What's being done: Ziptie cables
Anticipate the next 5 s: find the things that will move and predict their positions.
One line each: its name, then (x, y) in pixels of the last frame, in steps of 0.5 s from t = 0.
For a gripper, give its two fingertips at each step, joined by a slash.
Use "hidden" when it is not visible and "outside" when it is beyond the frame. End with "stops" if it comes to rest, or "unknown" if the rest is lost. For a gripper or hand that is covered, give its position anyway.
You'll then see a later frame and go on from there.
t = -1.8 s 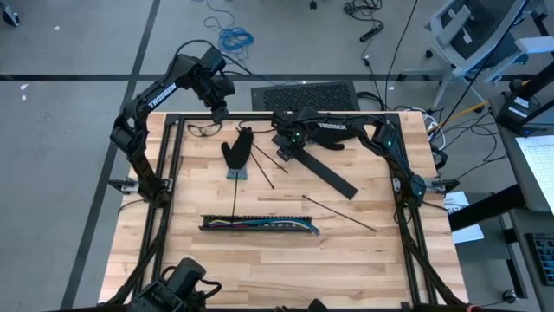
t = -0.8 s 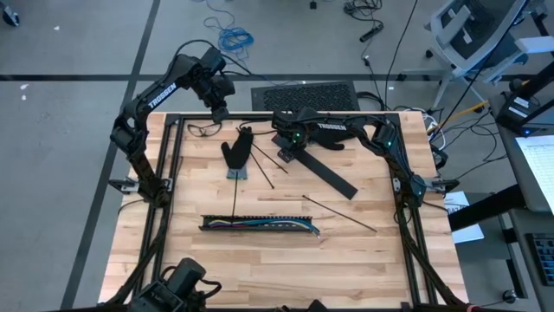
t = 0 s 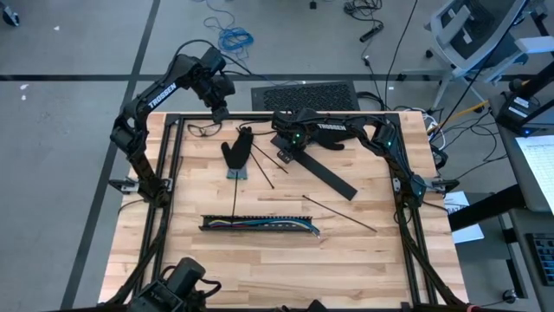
black cable duct cover: (313, 166) (313, 166) (313, 166) (313, 167) (313, 168) (313, 170) (313, 178) (313, 191) (313, 196) (311, 198) (310, 206)
black zip tie: (235, 199) (235, 199) (235, 199) (235, 199) (235, 199) (235, 199) (235, 199) (235, 204) (235, 210) stops
robot's left gripper: (226, 113)/(226, 113) (226, 113)/(226, 113) (226, 113)/(226, 113) (226, 113)/(226, 113) (225, 113)/(225, 113) (221, 115)/(221, 115) (217, 117)/(217, 117) (219, 119)/(219, 119) (218, 135)/(218, 135) (209, 162)/(209, 162) (213, 175)/(213, 175)
robot's right gripper: (292, 159)/(301, 151) (292, 159)/(301, 151) (292, 158)/(300, 151) (291, 156)/(299, 149) (293, 158)/(301, 151) (292, 161)/(299, 152) (292, 171)/(298, 161) (291, 189)/(295, 178) (292, 202)/(293, 189) (290, 201)/(291, 189) (289, 214)/(290, 201)

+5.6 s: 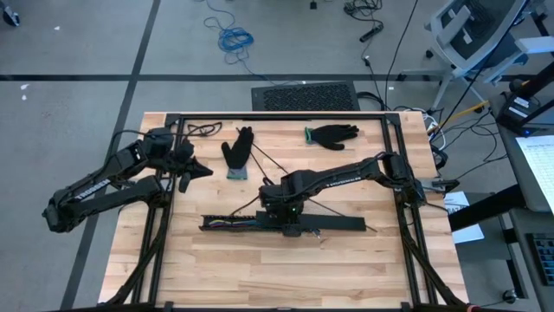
black zip tie: (241, 209) (241, 209) (241, 209) (241, 209) (241, 214) (241, 229) (242, 228) (239, 236) stops
robot's left gripper: (214, 173)/(214, 173) (214, 178)/(214, 178) (225, 191)/(225, 191) (234, 202)/(234, 202) (237, 208)/(237, 208) (242, 221)/(242, 221) (252, 222)/(252, 222) (259, 223)/(259, 223) stops

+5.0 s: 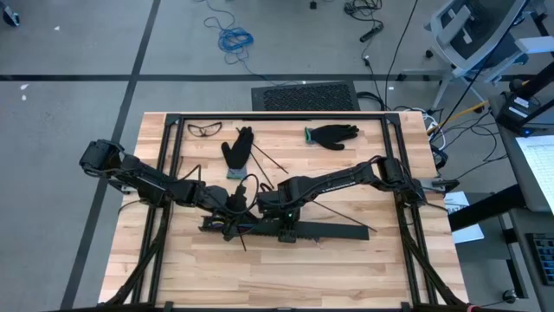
black cable duct cover: (313, 230) (312, 232) (315, 234) (317, 237) (319, 239) (325, 237) (323, 236) (323, 236) (323, 236) (325, 230) (324, 224)
slotted cable duct with colored cables: (258, 227) (258, 228) (258, 229) (257, 230) (257, 231) (257, 231) (257, 231) (257, 231) (257, 231) (258, 225) (258, 200)
black glove with gray cuff: (238, 153) (238, 153) (238, 153) (238, 153) (238, 153) (238, 153) (238, 153) (238, 153) (238, 153) (238, 153) (256, 146)
black zip tie: (241, 234) (241, 231) (238, 221) (239, 220) (240, 218) (240, 218) (247, 218) (235, 207) (235, 205) (235, 202) (237, 180)
black zip tie: (262, 151) (262, 151) (262, 151) (262, 151) (262, 151) (262, 151) (262, 151) (262, 151) (262, 151) (262, 151) (266, 138)
black zip tie: (257, 163) (257, 163) (257, 163) (257, 163) (257, 163) (257, 163) (257, 163) (257, 163) (257, 163) (257, 163) (270, 156)
robot's left gripper: (259, 222)/(259, 222) (259, 220)/(259, 220) (260, 218)/(260, 218) (260, 218)/(260, 218) (260, 216)/(260, 216) (259, 218)/(259, 218) (260, 213)/(260, 213) (264, 199)/(264, 199) (266, 196)/(266, 196) stops
robot's right gripper: (286, 233)/(288, 221) (285, 232)/(287, 220) (291, 238)/(292, 225) (296, 238)/(297, 225) (297, 239)/(299, 226) (290, 232)/(293, 219) (305, 216)/(307, 202) (341, 236)/(347, 224) (349, 235)/(352, 222) (349, 233)/(349, 232) (349, 232)/(349, 232)

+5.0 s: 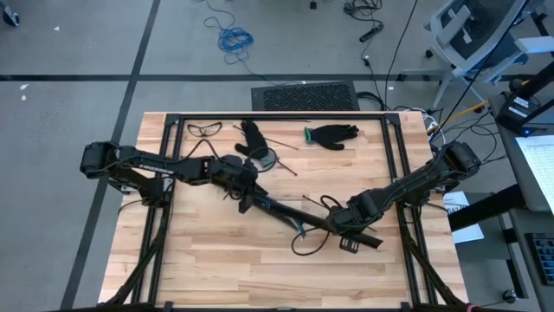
black cable duct cover: (324, 224) (332, 200) (339, 177) (344, 161) (343, 161) (343, 161) (343, 161) (343, 161) (343, 161) (345, 163) (363, 172)
slotted cable duct with colored cables: (258, 200) (256, 202) (254, 204) (253, 205) (253, 205) (253, 210) (253, 218) (253, 227) stops
black glove with gray cuff: (256, 146) (256, 146) (256, 146) (256, 146) (257, 146) (262, 153) (267, 164) (264, 172) stops
black zip tie: (237, 180) (237, 178) (237, 176) (236, 178) (236, 178) (235, 186) (232, 199) (231, 210) (232, 207) stops
black zip tie: (266, 138) (266, 138) (266, 138) (266, 138) (266, 138) (268, 144) (271, 153) (271, 161) stops
black zip tie: (270, 156) (270, 156) (270, 156) (270, 156) (270, 156) (275, 163) (280, 172) (280, 182) stops
robot's left gripper: (267, 194)/(267, 194) (269, 181)/(269, 181) (258, 142)/(258, 142) (228, 131)/(228, 131) (219, 171)/(219, 171) (224, 185)/(224, 185) (226, 206)/(226, 206) (223, 218)/(223, 218) (237, 186)/(237, 186) (249, 105)/(249, 105) (241, 99)/(241, 99)
robot's right gripper: (349, 232)/(349, 232) (357, 223)/(357, 223) (366, 186)/(366, 185) (367, 182)/(367, 182) (367, 183)/(367, 183) (366, 182)/(367, 182) (367, 182)/(367, 181) (367, 181)/(368, 181) (368, 182)/(368, 181) (361, 178)/(361, 178) (360, 156)/(360, 155)

